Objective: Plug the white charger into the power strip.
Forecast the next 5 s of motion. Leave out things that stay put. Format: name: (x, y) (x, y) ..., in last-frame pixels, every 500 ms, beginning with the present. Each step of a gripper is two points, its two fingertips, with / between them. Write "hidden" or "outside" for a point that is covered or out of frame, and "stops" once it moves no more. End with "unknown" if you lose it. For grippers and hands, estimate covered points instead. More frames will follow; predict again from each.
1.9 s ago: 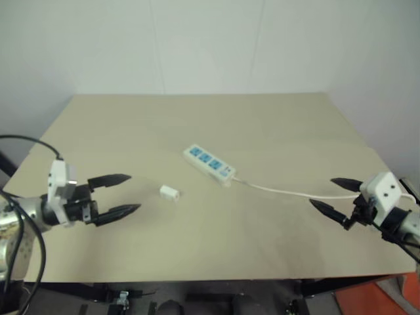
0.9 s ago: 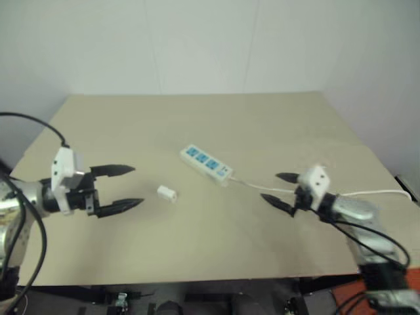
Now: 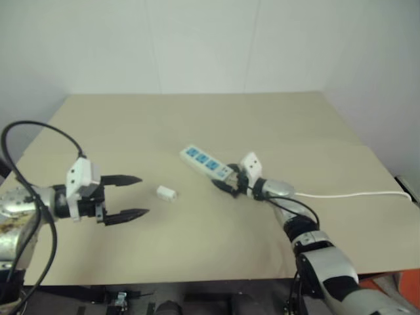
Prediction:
white power strip with blue sockets: (207, 165) (200, 166) (227, 174) (255, 182) (248, 210) (242, 218) (241, 216) (240, 212) (240, 211) stops
small white charger: (167, 194) (161, 196) (164, 195) (167, 194) (167, 194) (167, 194) (167, 194) (167, 194) (167, 194) (170, 194) (197, 166)
left gripper: (150, 210)/(143, 180) (150, 213)/(143, 183) (152, 206)/(147, 175) (154, 199)/(150, 167) (165, 194)/(175, 168) (176, 200)/(191, 179) (170, 203)/(185, 184) (166, 205)/(182, 187) (167, 206)/(182, 188) (171, 204)/(179, 191) (203, 172)/(208, 162)
right gripper: (211, 180)/(225, 165) (205, 180)/(220, 168) (235, 190)/(250, 175) (264, 199)/(280, 182) (266, 228)/(273, 204) (262, 235)/(267, 210) (261, 233)/(265, 209) (258, 229)/(265, 205) (258, 228)/(265, 204) (258, 228)/(265, 204) (256, 227)/(261, 203)

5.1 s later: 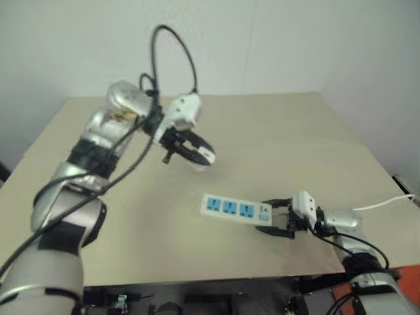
white power strip with blue sockets: (236, 211) (230, 213) (224, 215) (221, 217) (220, 218) (220, 218) (220, 218) (220, 218) (220, 218) (222, 218) (229, 219)
small white charger: (203, 159) (214, 179) (224, 200) (233, 208) (231, 211) (234, 211) (232, 213) (232, 214) (231, 214) (234, 215) (241, 217)
left gripper: (211, 165)/(215, 154) (222, 183)/(225, 173) (233, 201)/(235, 192) (242, 209)/(244, 199) (240, 211)/(241, 201) (243, 212)/(244, 203) (241, 214)/(242, 205) (238, 219)/(239, 206) (234, 227)/(237, 206) (209, 232)/(209, 203) (157, 228)/(155, 199)
right gripper: (255, 227)/(261, 202) (249, 228)/(254, 203) (243, 228)/(247, 204) (242, 230)/(246, 205) (241, 232)/(245, 206) (241, 232)/(245, 206) (241, 232)/(244, 206) (241, 232)/(244, 206) (240, 232)/(243, 207) (252, 232)/(254, 206) (283, 233)/(283, 203)

